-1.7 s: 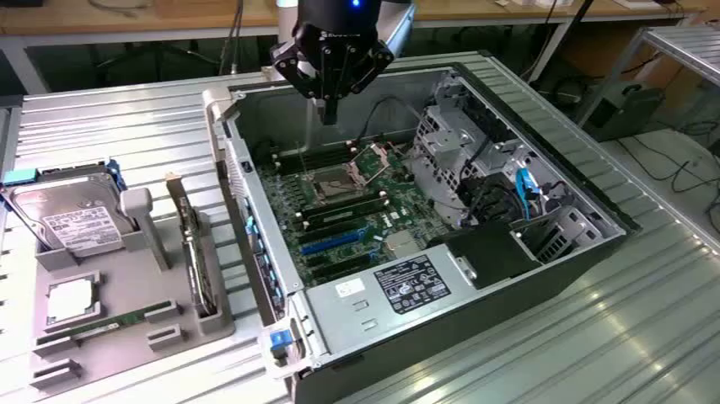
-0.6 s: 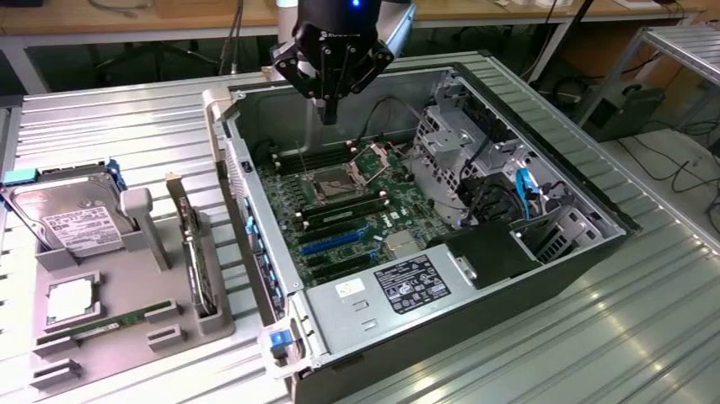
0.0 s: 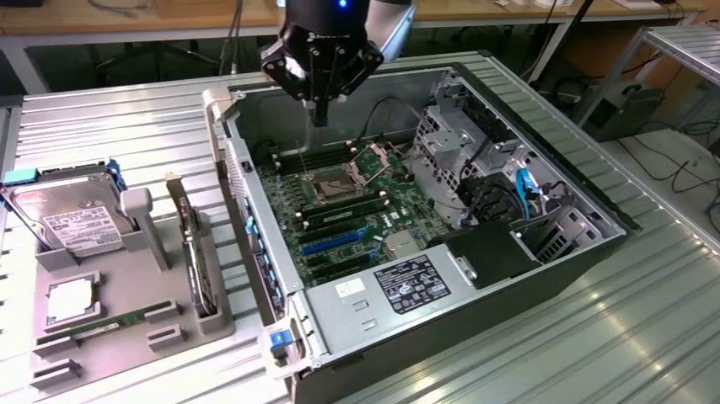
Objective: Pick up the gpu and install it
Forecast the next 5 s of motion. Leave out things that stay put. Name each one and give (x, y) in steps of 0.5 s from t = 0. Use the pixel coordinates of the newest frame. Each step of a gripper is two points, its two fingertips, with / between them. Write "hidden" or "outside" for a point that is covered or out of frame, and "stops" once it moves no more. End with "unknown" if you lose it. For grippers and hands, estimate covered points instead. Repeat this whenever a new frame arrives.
gripper: (315, 123)/(314, 123) (290, 129)/(289, 129) (262, 136)/(262, 136) (240, 142)/(239, 142) (219, 149)/(218, 149) (192, 159)/(191, 159) (173, 170)/(172, 171) (171, 191)/(170, 191) stops

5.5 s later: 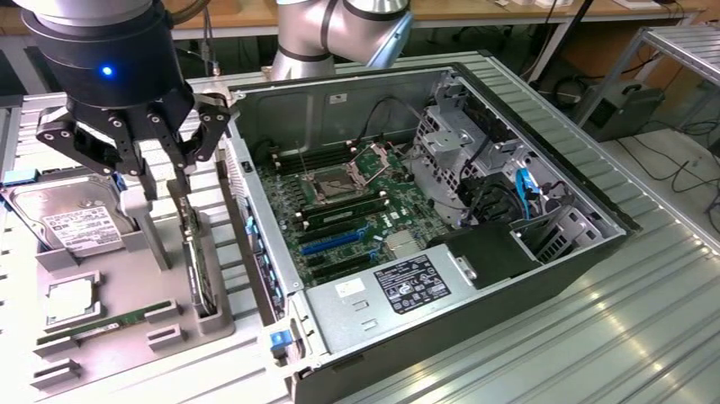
gripper: (185, 189)/(156, 194) (186, 190)/(157, 195) (188, 198)/(159, 204) (191, 202)/(163, 208) (193, 209)/(165, 215) (193, 216)/(166, 222) (194, 223)/(167, 228) (196, 228)/(170, 233) (197, 234)/(172, 240) (197, 240)/(172, 245) (200, 243)/(176, 249)

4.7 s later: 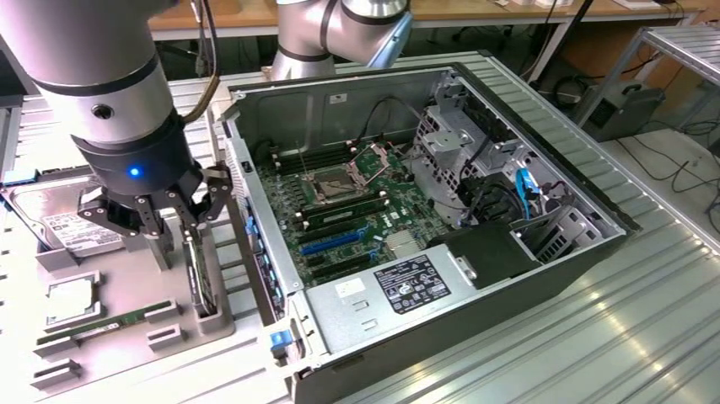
gripper: (198, 241)/(173, 246) (200, 245)/(176, 251) (201, 249)/(177, 255) (203, 254)/(180, 259) (204, 256)/(181, 262) (205, 257)/(182, 263) stops

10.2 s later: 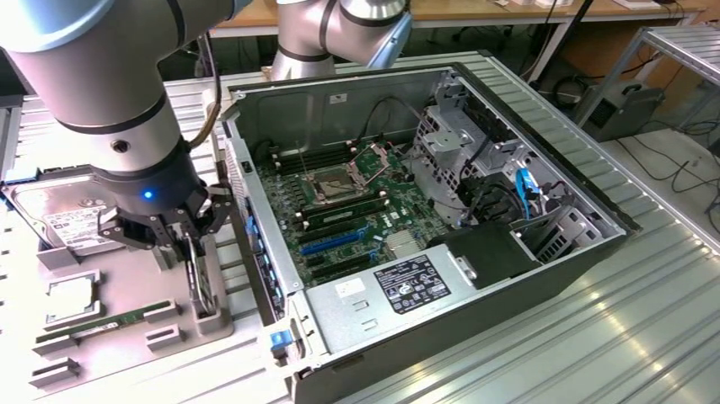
graphics card: (192, 247) (190, 239) (187, 231) (184, 219) (183, 205) (183, 188) (186, 176) (194, 169) (202, 162) (214, 156) (239, 155)
gripper: (200, 252)/(186, 256) (198, 242)/(183, 246) (195, 232)/(179, 236) (192, 218)/(176, 222) (190, 204)/(173, 208) (189, 189)/(171, 193) (190, 172)/(172, 176) (197, 163)/(178, 167) (208, 156)/(190, 159) (222, 147)/(204, 150) (240, 141)/(222, 144)

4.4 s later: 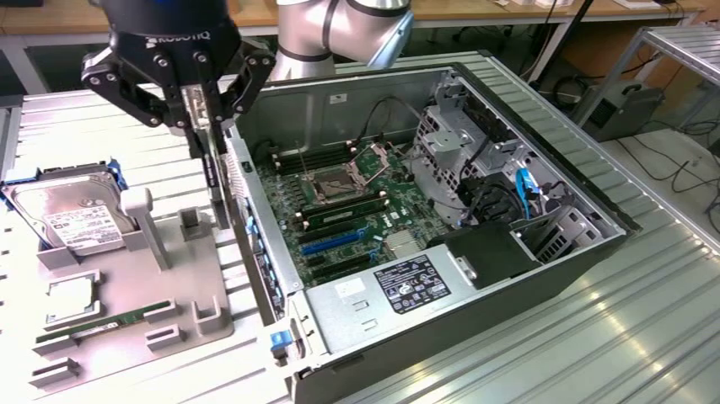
graphics card: (209, 156) (234, 155) (260, 154) (285, 153) (310, 152) (333, 153) (356, 155) (374, 158) (377, 160) (381, 162) (382, 163)
gripper: (220, 148)/(201, 152) (236, 142)/(218, 145) (256, 139)/(238, 142) (287, 135)/(270, 138) (318, 136)/(302, 139) (342, 140)/(328, 143) (362, 143)/(349, 145) (379, 145)/(366, 147) stops

